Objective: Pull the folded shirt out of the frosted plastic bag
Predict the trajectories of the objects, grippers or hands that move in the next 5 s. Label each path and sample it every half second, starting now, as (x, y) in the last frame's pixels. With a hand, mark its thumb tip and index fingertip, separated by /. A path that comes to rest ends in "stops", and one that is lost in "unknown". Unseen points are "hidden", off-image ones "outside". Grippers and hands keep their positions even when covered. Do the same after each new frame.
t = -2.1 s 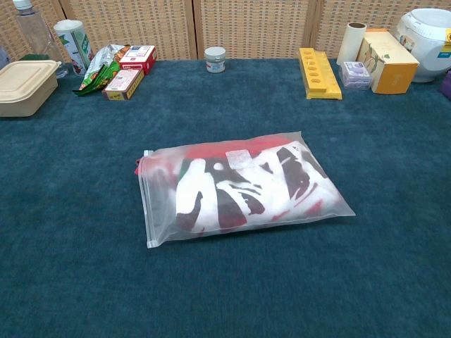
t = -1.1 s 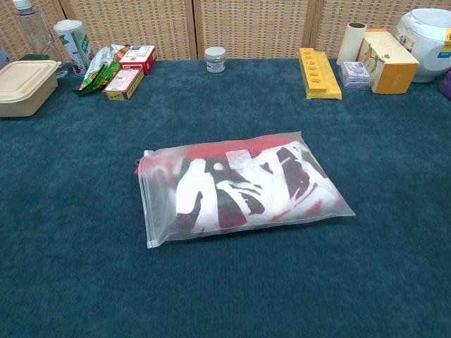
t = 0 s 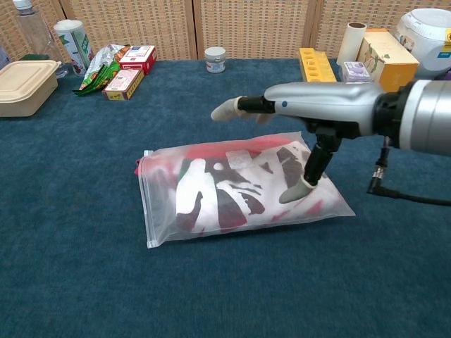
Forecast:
frosted plastic bag: (237, 187) (238, 185) (238, 184) (238, 184) (238, 187) (273, 164) (262, 169) (246, 181) (235, 185) (230, 179) (231, 166)
folded patterned shirt: (243, 184) (243, 182) (243, 181) (243, 182) (243, 185) (273, 163) (264, 167) (249, 178) (239, 182) (234, 177) (235, 165)
left robot hand: outside outside outside outside outside outside (0, 83)/(28, 41) (52, 108)/(87, 62) (97, 119)/(139, 75) (124, 116)/(168, 81) (142, 107)/(182, 85)
right robot hand: (280, 200)/(212, 116) (266, 193)/(207, 122) (270, 189)/(211, 128) (278, 191)/(212, 138) (262, 194)/(214, 150) (261, 183)/(250, 130) (254, 187)/(250, 130) (249, 198)/(246, 133) (244, 204)/(242, 134) (241, 200)/(241, 130) (243, 188)/(246, 123)

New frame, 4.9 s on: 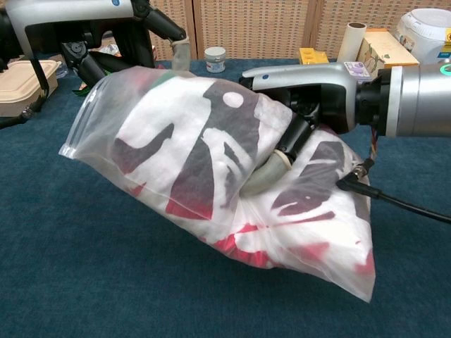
frosted plastic bag: (228, 172) (243, 145) (250, 156) (259, 181) (265, 189) (274, 184) (271, 189) (273, 190) (273, 191) (270, 190) (268, 190)
folded patterned shirt: (233, 170) (246, 144) (252, 155) (259, 180) (264, 187) (273, 182) (272, 186) (273, 187) (274, 188) (271, 187) (268, 187)
left robot hand: (137, 107)/(179, 84) (159, 107)/(195, 86) (163, 125)/(185, 103) (175, 146)/(183, 127) (190, 158)/(199, 142) (196, 144)/(197, 127) (199, 139)/(195, 121) (202, 137)/(197, 119) (203, 137)/(199, 119) (200, 136)/(196, 117) (199, 136)/(195, 117)
right robot hand: (241, 193)/(243, 125) (249, 168)/(257, 113) (252, 173)/(262, 121) (260, 193)/(268, 146) (283, 192)/(278, 145) (338, 160)/(294, 87) (395, 177)/(332, 94) (402, 204)/(336, 133) (388, 216)/(316, 161) (373, 238)/(300, 211) (359, 244)/(298, 228)

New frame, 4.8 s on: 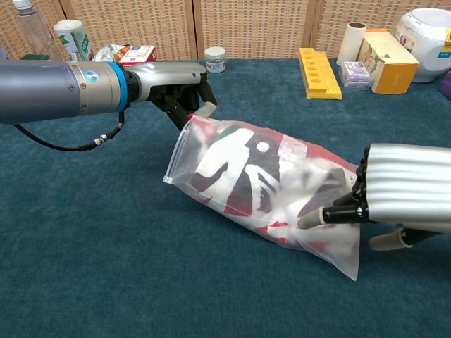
frosted plastic bag: (268, 189) (267, 190) (265, 194) (265, 197) (268, 194) (273, 180) (289, 172) (314, 162) (333, 157) (345, 156) (344, 152)
folded patterned shirt: (268, 187) (268, 187) (266, 191) (265, 194) (260, 187) (242, 167) (217, 151) (190, 144) (174, 140) (168, 140) (169, 142)
left robot hand: (198, 136)/(194, 117) (199, 137)/(196, 118) (198, 137)/(194, 118) (197, 137)/(193, 117) (185, 136)/(181, 111) (159, 125)/(149, 96) (135, 112)/(122, 84) (113, 105)/(99, 77) (100, 102)/(85, 72) (95, 98)/(84, 71) (89, 85)/(88, 43)
right robot hand: (370, 244)/(298, 224) (342, 246)/(297, 234) (338, 250)/(306, 240) (339, 256)/(315, 247) (345, 252)/(323, 244) (358, 232)/(334, 223) (377, 215)/(354, 206) (401, 198)/(378, 185) (419, 185)/(397, 171) (429, 175)/(406, 162) (439, 167)/(396, 139)

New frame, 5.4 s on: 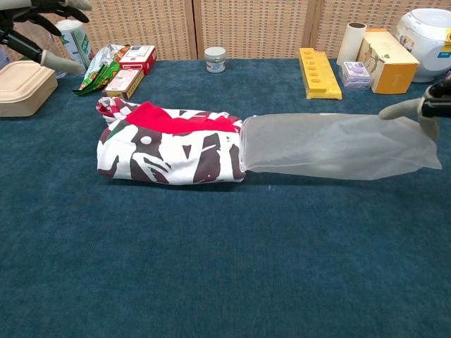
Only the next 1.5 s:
frosted plastic bag: (340, 146) (341, 128) (340, 147) (340, 147)
left robot hand: (84, 70)/(90, 7) (30, 58)/(35, 0) outside outside
right robot hand: (448, 162)/(380, 115) (450, 116)/(417, 66) outside outside

